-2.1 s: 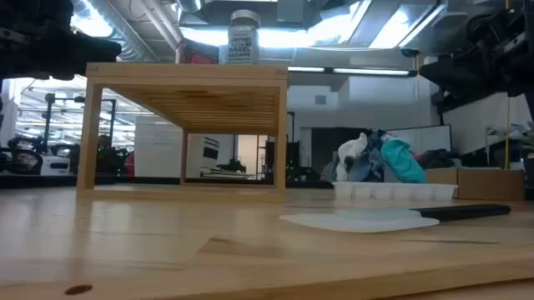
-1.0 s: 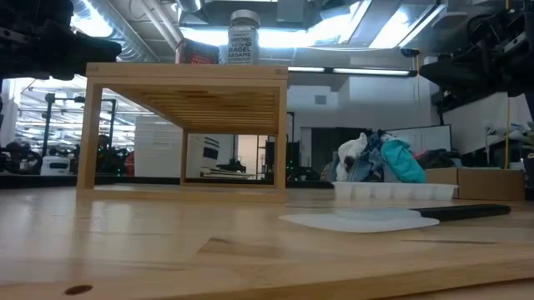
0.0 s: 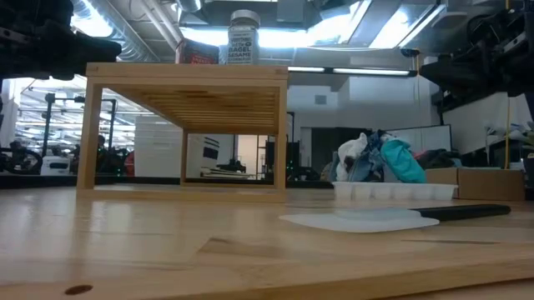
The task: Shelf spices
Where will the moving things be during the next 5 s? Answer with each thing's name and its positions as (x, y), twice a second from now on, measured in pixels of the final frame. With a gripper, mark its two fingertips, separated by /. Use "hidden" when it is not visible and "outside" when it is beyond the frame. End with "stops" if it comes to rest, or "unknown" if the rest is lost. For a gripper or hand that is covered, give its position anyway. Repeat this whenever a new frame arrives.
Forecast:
smoked paprika tin: (197, 62) (197, 62) (197, 62) (197, 62) (197, 62) (197, 62) (205, 62) (208, 62) (215, 62) stops
robot's left gripper: (117, 54)/(117, 54) (117, 52)/(117, 52) (130, 38)/(130, 38) (146, 61)/(141, 50) (162, 56)/(156, 39) (175, 34)/(177, 23) (184, 57)/(186, 48) (185, 64)/(190, 54) (199, 86)/(205, 78) (204, 86)/(211, 78) (213, 68)/(220, 59)

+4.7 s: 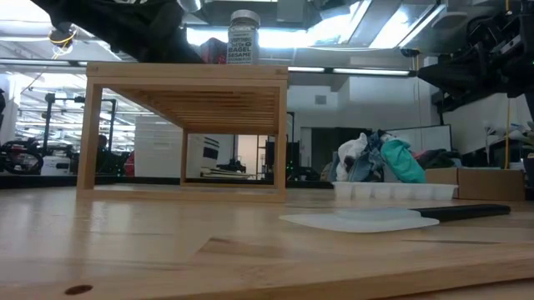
smoked paprika tin: (218, 62) (219, 62) (207, 49) (196, 36) (172, 27) (155, 9) (162, 21) (185, 77) (202, 117) (215, 138) (228, 159)
robot's left gripper: (207, 81)/(214, 72) (213, 75)/(221, 67) (213, 80)/(220, 76) (187, 46)/(191, 38) (166, 38)/(165, 25) (158, 1)/outside (162, 44)/(158, 17) (184, 106)/(187, 84) (205, 175)/(214, 169) (215, 199)/(232, 195) (218, 202)/(244, 188)

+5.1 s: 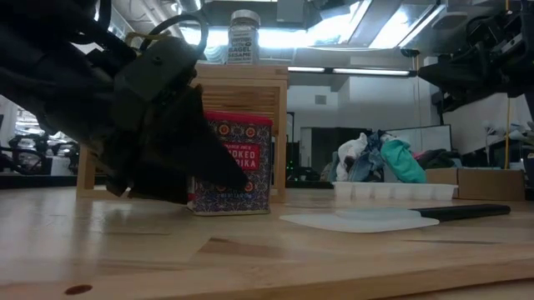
robot's left gripper: (219, 202)/(244, 188) (203, 181)/(226, 166) (189, 70)/(204, 35) (202, 23)/(219, 7) (171, 18)/(186, 8) (161, 46)/(176, 43) (171, 66)/(182, 65) (184, 83)/(195, 82) (183, 84)/(194, 83) stops

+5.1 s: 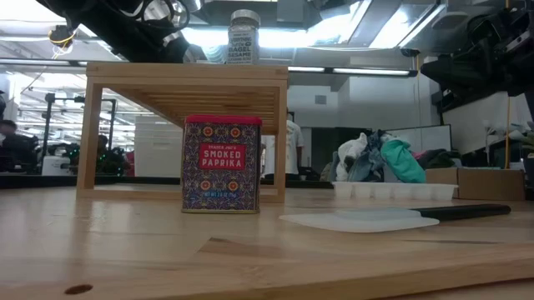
robot's left gripper: (181, 87)/(193, 85) (184, 88)/(196, 84) (194, 83)/(203, 78) (197, 83)/(206, 77) (197, 83)/(207, 76) (193, 84)/(210, 75) (209, 84)/(223, 77) (222, 84)/(234, 78) (229, 92)/(241, 86) (235, 83)/(239, 81) (218, 50)/(222, 48)

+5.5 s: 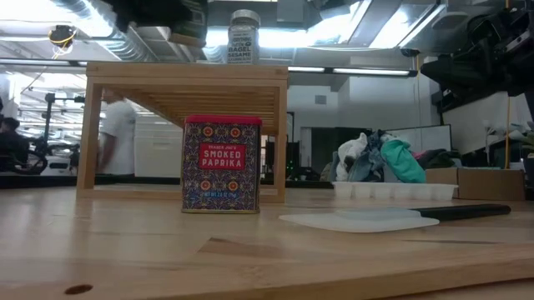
green black pepper tin: (189, 18) (173, 9) (156, 0) (197, 33) (236, 109) (237, 145) (237, 160) stops
robot's left gripper: (182, 18)/(186, 13) outside outside (203, 50)/(207, 33) (236, 128)/(243, 119) (237, 170)/(245, 170) (231, 170)/(250, 172) (224, 116)/(249, 101) (191, 12)/outside outside outside

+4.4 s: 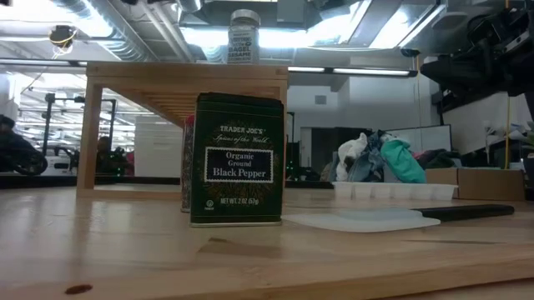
robot's left gripper: outside outside outside (165, 14)/outside (186, 59)/(177, 30) (207, 65)/(199, 39) (240, 64)/(235, 41) (260, 63)/(256, 39) (265, 48)/(263, 35) (248, 15)/outside outside

